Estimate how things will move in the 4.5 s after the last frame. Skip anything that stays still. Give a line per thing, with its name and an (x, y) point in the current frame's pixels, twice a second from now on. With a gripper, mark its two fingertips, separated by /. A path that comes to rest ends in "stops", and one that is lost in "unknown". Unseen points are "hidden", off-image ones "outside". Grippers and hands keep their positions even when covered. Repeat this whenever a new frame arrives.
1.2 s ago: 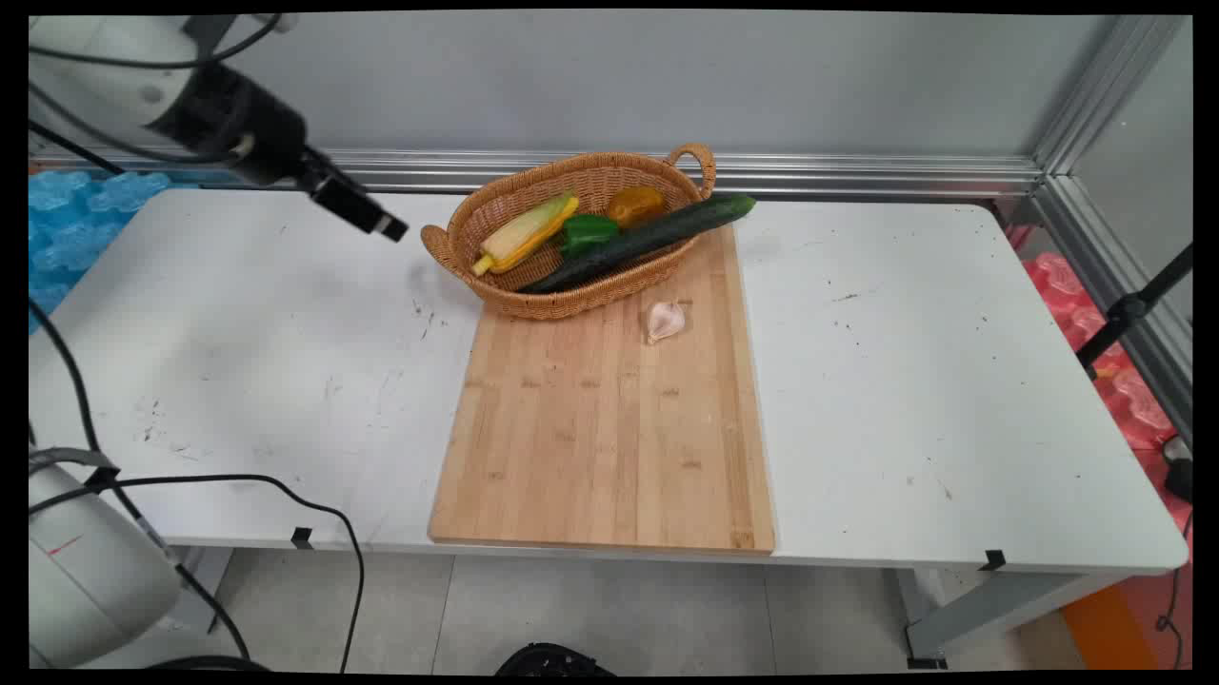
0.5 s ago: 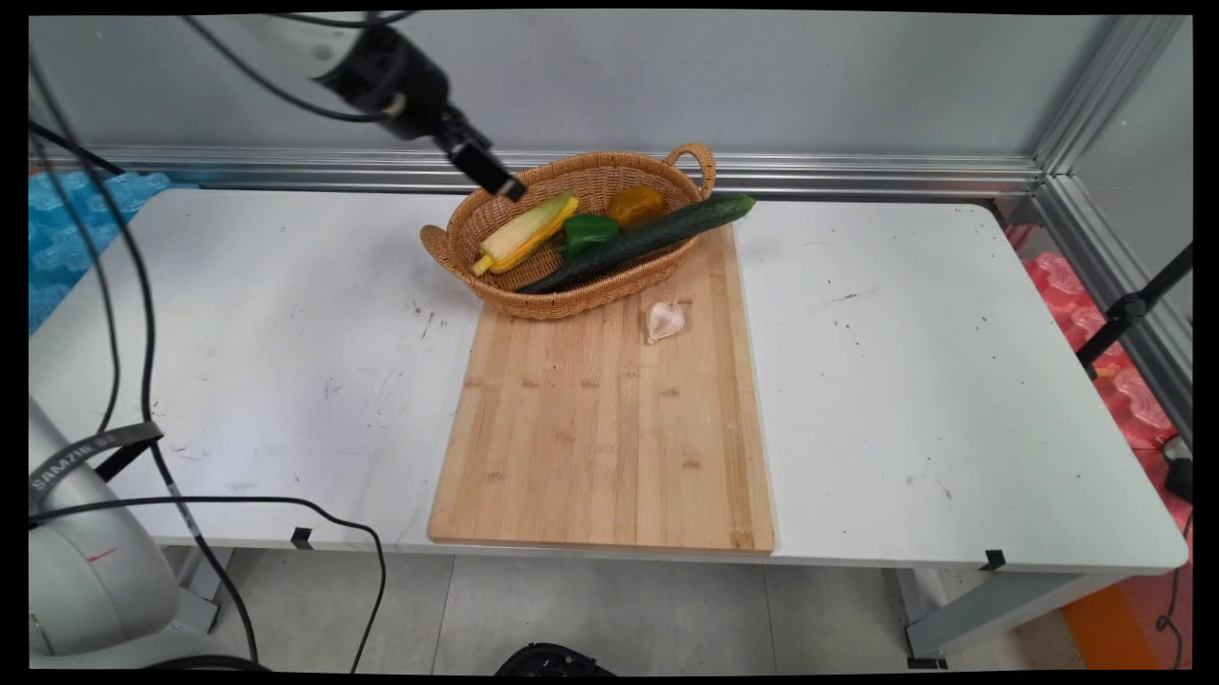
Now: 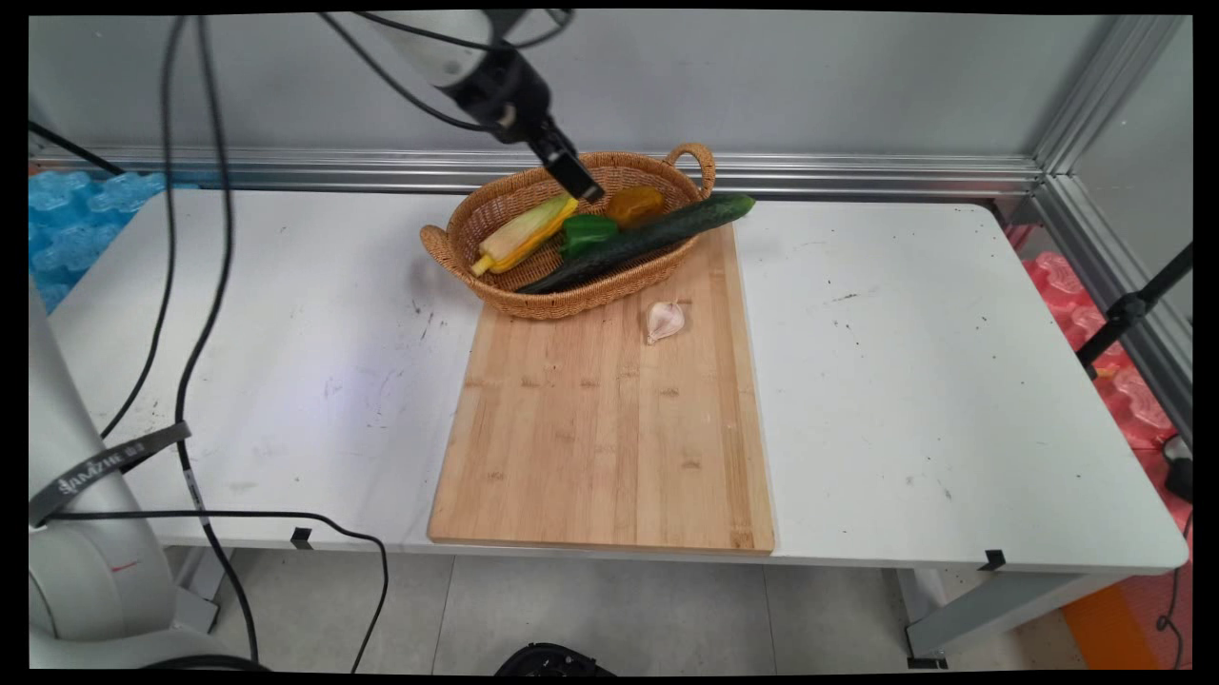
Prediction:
long green cucumber: (638, 242) (638, 242) (638, 242) (636, 238) (639, 221) (647, 196) (645, 217) (631, 279) (619, 326) (606, 364)
black robot gripper: (594, 200)/(589, 188) (630, 221)/(622, 208) (640, 247)/(629, 223) (637, 249)/(628, 227) (638, 228)/(631, 211) (646, 206)/(639, 189) (646, 228)/(637, 210) (637, 291)/(629, 270) (630, 336)/(623, 315) (622, 372)/(616, 351)

